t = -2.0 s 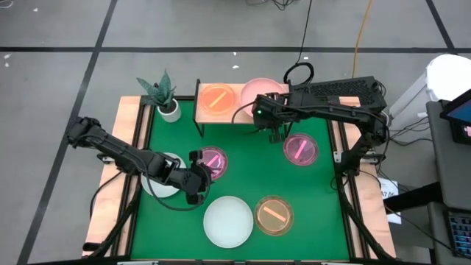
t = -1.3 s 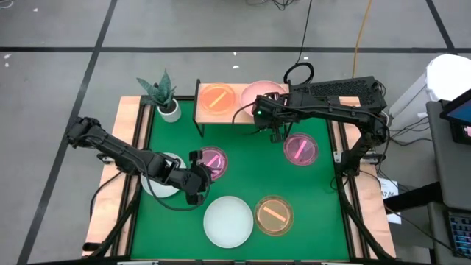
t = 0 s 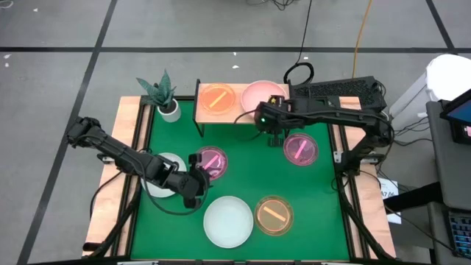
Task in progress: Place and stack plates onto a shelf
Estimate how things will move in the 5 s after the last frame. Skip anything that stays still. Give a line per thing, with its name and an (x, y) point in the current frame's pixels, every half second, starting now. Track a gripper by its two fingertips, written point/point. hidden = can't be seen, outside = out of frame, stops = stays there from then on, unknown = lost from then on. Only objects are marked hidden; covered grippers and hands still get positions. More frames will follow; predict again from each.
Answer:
translucent pink plate: (210, 163) (210, 163) (210, 163) (210, 163) (210, 163) (209, 162) (211, 161) (218, 158) (222, 137) (220, 115) (216, 96)
robot's left gripper: (213, 177)/(213, 186) (208, 177)/(208, 185) (201, 178)/(200, 186) (200, 176)/(199, 184) (203, 175)/(201, 182) (204, 175)/(203, 178) (203, 176)/(203, 177) (211, 174)/(211, 174) (218, 155)/(218, 155) (215, 124)/(215, 125) (215, 112)/(215, 112)
robot's right gripper: (267, 125)/(267, 120) (262, 150)/(263, 145) (256, 188)/(257, 183) (257, 192)/(257, 187) stops

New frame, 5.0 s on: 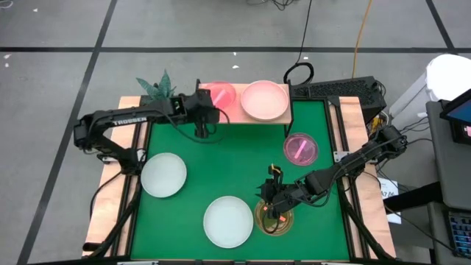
robot's left gripper: (215, 112)/(215, 112) (214, 111)/(214, 111) (214, 108)/(214, 111) (214, 112)/(214, 116) (208, 148)/(207, 152) (203, 179)/(202, 184) (199, 201)/(198, 206) (201, 214)/(200, 219) (205, 229)/(203, 232) (206, 232)/(201, 237) (209, 223)/(203, 231)
robot's right gripper: (255, 193)/(255, 188) (255, 193)/(255, 188) (255, 193)/(255, 188) (255, 193)/(255, 189) (255, 195)/(256, 190) (256, 200)/(257, 195) (252, 213)/(252, 208) (255, 223)/(255, 218) stops

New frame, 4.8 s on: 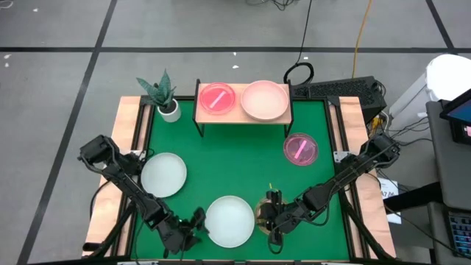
white plate: (230, 222) (230, 222) (226, 217) (228, 204) (229, 187) (231, 180) (232, 178) (233, 177) (238, 173) (251, 161) (255, 130)
robot's left gripper: (209, 233)/(202, 241) (209, 223)/(204, 228) (208, 224)/(206, 225) (211, 217)/(210, 217) (212, 201)/(212, 201) (214, 194)/(214, 194) (215, 192)/(214, 192) (218, 190)/(216, 191) (224, 190)/(220, 200) (216, 191)/(216, 205) (213, 192)/(214, 207)
robot's right gripper: (256, 224)/(256, 220) (256, 224)/(255, 219) (255, 223)/(255, 219) (250, 224)/(249, 219) (249, 203)/(248, 198) (248, 196)/(246, 191) (245, 193)/(243, 189) (245, 192)/(245, 192) (246, 193)/(246, 193) (258, 183)/(258, 183) (260, 151)/(260, 151)

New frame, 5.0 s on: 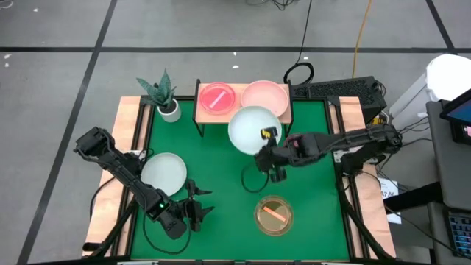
white plate: (255, 130) (259, 118) (262, 106) (266, 93) (265, 97) stops
robot's left gripper: (213, 192)/(214, 207) (213, 193)/(214, 208) (212, 193)/(213, 208) (212, 193)/(213, 208) (211, 195)/(212, 210) (211, 195)/(212, 210) (211, 195)/(212, 210) (211, 195)/(213, 210) (217, 200)/(216, 215) (231, 202)/(226, 215) (244, 221)/(237, 230)
robot's right gripper: (260, 151)/(260, 151) (265, 124)/(265, 123) (264, 123)/(264, 123) (266, 115)/(266, 115) (265, 117)/(265, 116) (264, 117)/(264, 113) (264, 116)/(265, 108) (264, 145)/(265, 137) (267, 186)/(268, 177) (271, 200)/(272, 192) (270, 203)/(271, 195)

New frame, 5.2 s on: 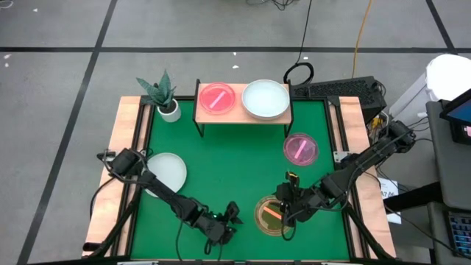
translucent orange plate: (274, 216) (274, 216) (274, 216) (274, 216) (274, 216) (275, 215) (275, 215) (269, 203) (257, 190) (244, 166) (234, 135)
robot's left gripper: (243, 223)/(237, 230) (245, 224)/(240, 230) (254, 213)/(248, 218) (259, 212)/(253, 215) (258, 215)/(253, 216) (259, 215)/(254, 216) (257, 215)/(256, 216) (253, 208)/(253, 208) (241, 200)/(241, 200) (230, 180)/(230, 180) (221, 150)/(221, 150)
robot's right gripper: (270, 203)/(271, 196) (270, 203)/(271, 195) (271, 202)/(272, 194) (272, 201)/(273, 193) (272, 201)/(274, 194) (272, 201)/(274, 194) (272, 201)/(274, 194) (272, 196)/(274, 189) (271, 183)/(274, 176) stops

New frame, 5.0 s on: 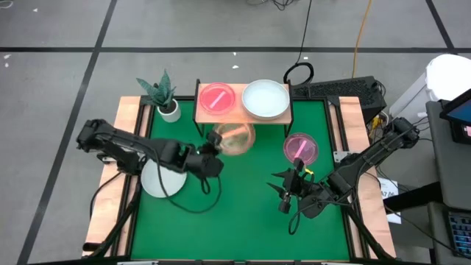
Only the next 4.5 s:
translucent orange plate: (234, 135) (225, 110) (218, 90) (217, 90) (216, 90) (217, 92) (217, 96) stops
robot's left gripper: (221, 150)/(221, 150) (213, 116)/(213, 116) (215, 107)/(215, 107) (215, 106)/(215, 106) (215, 107)/(215, 107) (215, 107)/(215, 108) (215, 109)/(215, 109) (213, 106)/(214, 110) (205, 115)/(206, 119) (188, 143)/(189, 147)

